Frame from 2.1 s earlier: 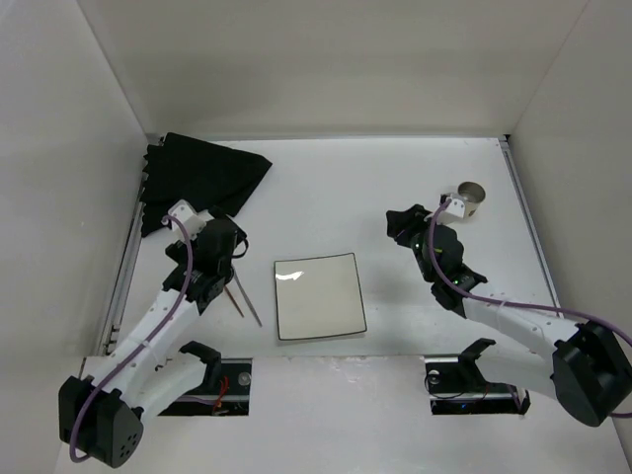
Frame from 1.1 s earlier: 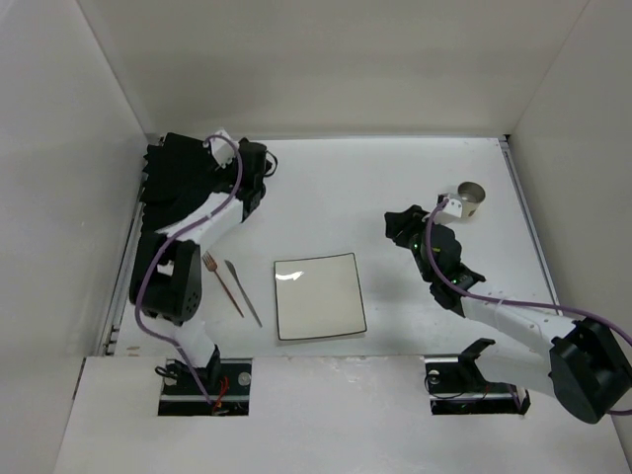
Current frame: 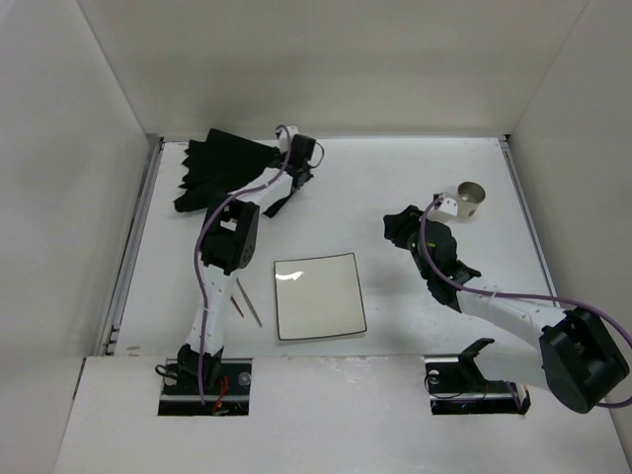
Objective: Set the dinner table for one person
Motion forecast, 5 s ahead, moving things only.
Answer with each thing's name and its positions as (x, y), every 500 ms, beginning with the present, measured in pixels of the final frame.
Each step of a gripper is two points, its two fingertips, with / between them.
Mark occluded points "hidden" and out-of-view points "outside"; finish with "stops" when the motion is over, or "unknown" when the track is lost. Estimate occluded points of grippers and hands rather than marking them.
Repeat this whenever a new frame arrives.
black cloth placemat: (236, 176) (301, 180) (299, 181) (299, 181) (304, 181) (317, 181) (357, 182) (357, 183) (348, 190) (334, 202) (334, 204)
robot's left gripper: (297, 177)/(301, 176) (324, 203)/(339, 205) (275, 221)/(291, 213) (270, 236)/(283, 225) (276, 223)/(285, 216) (275, 222)/(277, 220) (268, 227)/(270, 225) (274, 229)/(286, 219) (274, 229)/(276, 227) (250, 248)/(254, 244) (251, 239)/(263, 230)
robot's right gripper: (386, 215)/(398, 219) (395, 215)/(399, 216) (351, 183)/(362, 186) (334, 183)/(346, 187) (333, 183)/(336, 184) (378, 170)/(378, 170) (428, 219)/(428, 219) (426, 219)/(426, 219) (420, 225)/(420, 225) (400, 246)/(405, 250) (412, 238)/(420, 243)

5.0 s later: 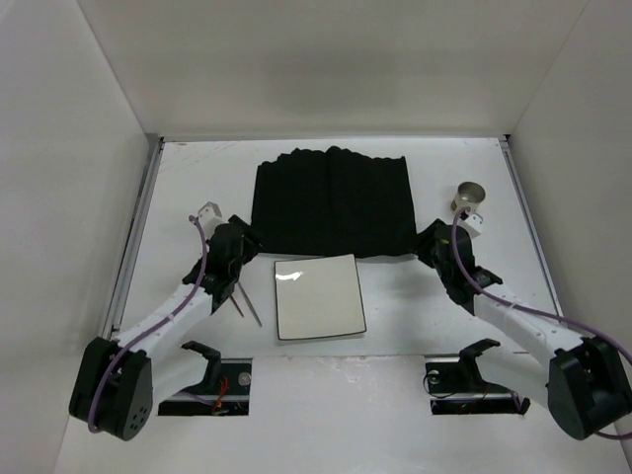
robot's left gripper: (248, 241)/(260, 232) (283, 236)/(294, 231) (278, 246)/(283, 242) (314, 228)/(321, 226) (325, 244)/(331, 242) (307, 250)/(313, 247) (262, 263)/(270, 258) (259, 259)/(268, 253) stops
robot's right gripper: (412, 237)/(422, 244) (369, 240)/(371, 240) (375, 251)/(377, 252) (360, 241)/(362, 241) (364, 255)/(365, 256) (399, 234)/(400, 235) (391, 248)/(401, 255) (370, 301)/(384, 304) (354, 332)/(368, 334) (356, 326)/(364, 329) (346, 326)/(352, 329)

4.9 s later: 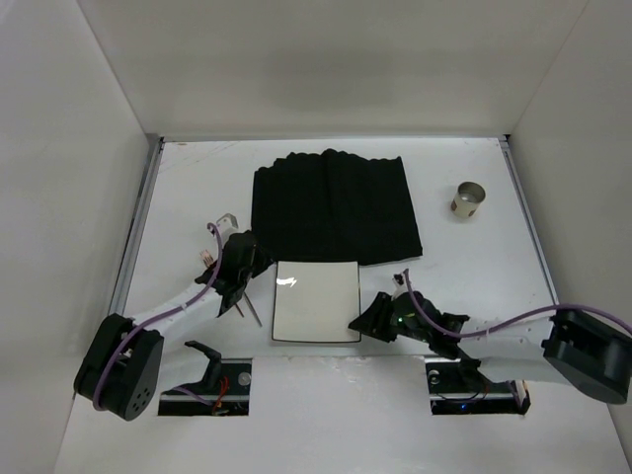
white square plate: (317, 301) (307, 301) (304, 301) (308, 297) (315, 262) (320, 198) (330, 195) (328, 198) stops
robot's left gripper: (262, 256)/(270, 251) (262, 255)/(270, 249) (258, 253)/(266, 247) (247, 250)/(255, 244) (243, 247)/(250, 240) (245, 249)/(253, 242) (245, 247)/(253, 241) (247, 248)/(255, 242) (248, 253)/(259, 244) (251, 267)/(264, 254) (256, 262)/(267, 250)
robot's right gripper: (350, 326)/(357, 329) (334, 330)/(337, 332) (334, 330)/(334, 330) (338, 323)/(338, 323) (346, 286)/(346, 286) (350, 221)/(350, 221) (357, 214)/(357, 214) (355, 216)/(355, 216) (367, 204)/(373, 211) (402, 221)/(411, 230) (417, 243)/(426, 252)

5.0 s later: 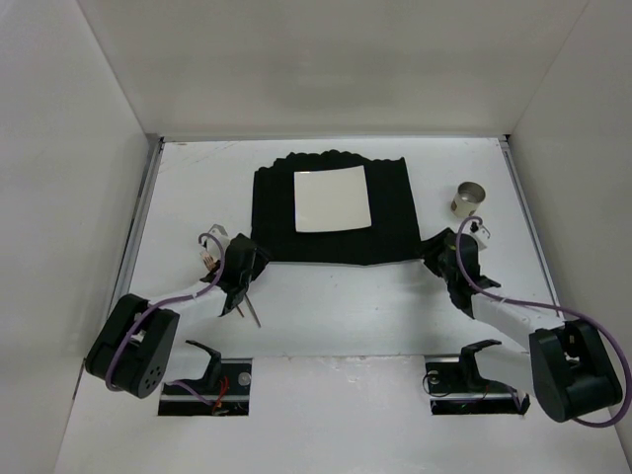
black cloth placemat: (335, 209) (335, 209) (334, 212) (333, 218) stops
metal cup: (468, 199) (468, 199) (468, 199) (468, 199) (468, 199) (468, 199) (467, 199) (462, 189) (439, 164) (390, 175) (388, 179)
robot's left gripper: (256, 262)/(266, 250) (259, 259)/(262, 256) (256, 262)/(258, 260) (249, 272)/(255, 266) (268, 246)/(282, 239) (309, 254)/(322, 253) (307, 250)/(321, 249) (304, 250)/(318, 249) stops
robot's right gripper: (418, 243)/(426, 252) (410, 252)/(411, 253) (408, 257)/(408, 257) (412, 258)/(419, 265) (460, 200)/(460, 200) (487, 184)/(496, 193) (483, 195)/(490, 200) (484, 202)/(485, 203) (435, 154)/(436, 155) (402, 173)/(403, 174) (401, 178)/(401, 178)

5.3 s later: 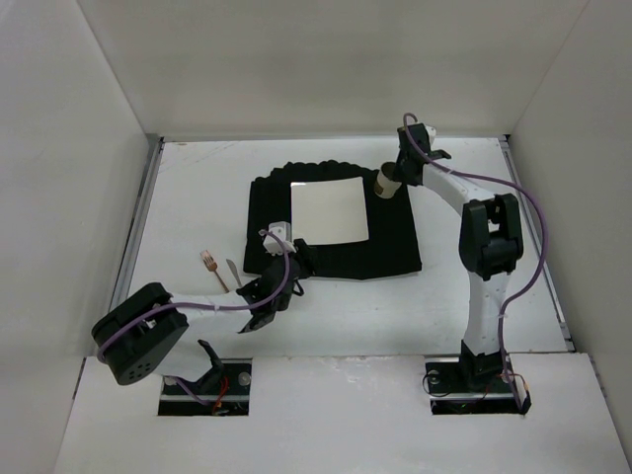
silver knife: (243, 293) (243, 293) (243, 293) (243, 293) (243, 293) (243, 293) (257, 265) (329, 230) (376, 226) (382, 229) (382, 229)
robot's left gripper: (300, 249)/(315, 247) (297, 248)/(312, 246) (292, 249)/(307, 246) (249, 261)/(254, 259) (241, 297)/(249, 294) (245, 299)/(249, 297) (243, 271)/(246, 270) (336, 227)/(339, 226) (382, 227)/(385, 227) (382, 236)/(385, 235) (378, 236)/(386, 234)
robot's right gripper: (399, 179)/(406, 180) (403, 177)/(417, 182) (410, 183)/(416, 186) (381, 207)/(383, 207) (372, 221)/(376, 222) (370, 221)/(374, 222) (370, 221)/(377, 222) (410, 217)/(418, 221) (416, 219)/(423, 225) stops

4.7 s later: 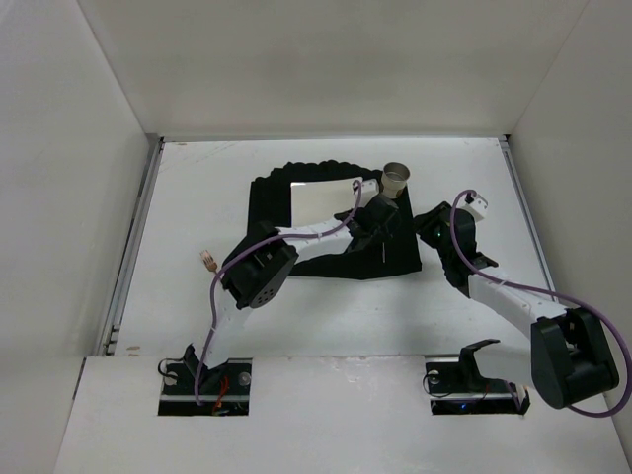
copper fork: (223, 283) (223, 283) (223, 283) (223, 283) (224, 283) (245, 249) (271, 216) (275, 219) (275, 223) stops
robot's left gripper: (381, 235)/(385, 234) (373, 234)/(382, 233) (237, 253)/(248, 246) (215, 293)/(224, 287) (223, 290)/(229, 286) (230, 261)/(233, 260) (276, 207)/(279, 206) (274, 223)/(277, 224) (272, 225)/(277, 225) (260, 219)/(274, 218) (213, 238)/(232, 227)

